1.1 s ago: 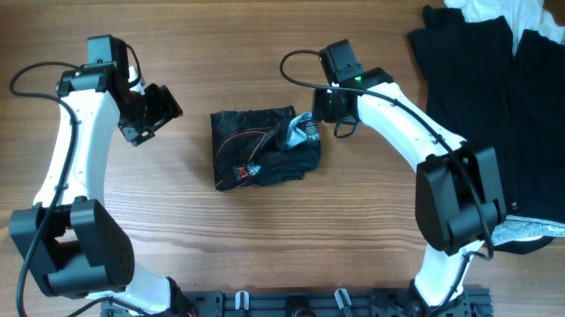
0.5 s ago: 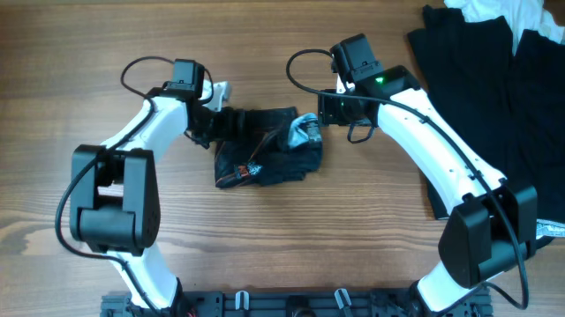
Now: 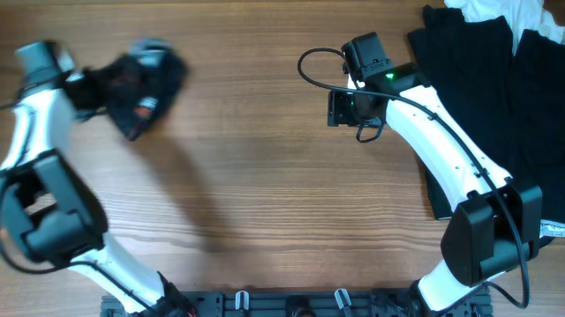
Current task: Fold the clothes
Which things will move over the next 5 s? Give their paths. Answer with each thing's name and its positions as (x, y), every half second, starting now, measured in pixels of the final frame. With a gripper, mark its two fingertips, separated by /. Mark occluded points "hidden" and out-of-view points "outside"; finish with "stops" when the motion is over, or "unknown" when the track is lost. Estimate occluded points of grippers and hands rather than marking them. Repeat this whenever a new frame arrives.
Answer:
folded black garment with orange print: (141, 88) (118, 102) (95, 115) (76, 124) (71, 125) stops
robot's left gripper: (99, 91)/(100, 91) (12, 151)/(22, 113) (104, 120)/(107, 116) (121, 95)/(148, 82) (149, 143)/(191, 131) (134, 168)/(180, 158) (134, 169)/(181, 158) (134, 169)/(181, 158) (134, 169)/(181, 158) (140, 177)/(183, 169) (143, 171)/(187, 167)
robot's right gripper: (333, 112)/(361, 113) (333, 111)/(361, 113) (335, 116)/(362, 117) (365, 84)/(399, 94) (401, 106)/(445, 116) (407, 149)/(458, 153) (407, 148)/(460, 146) (396, 166)/(445, 161) stops

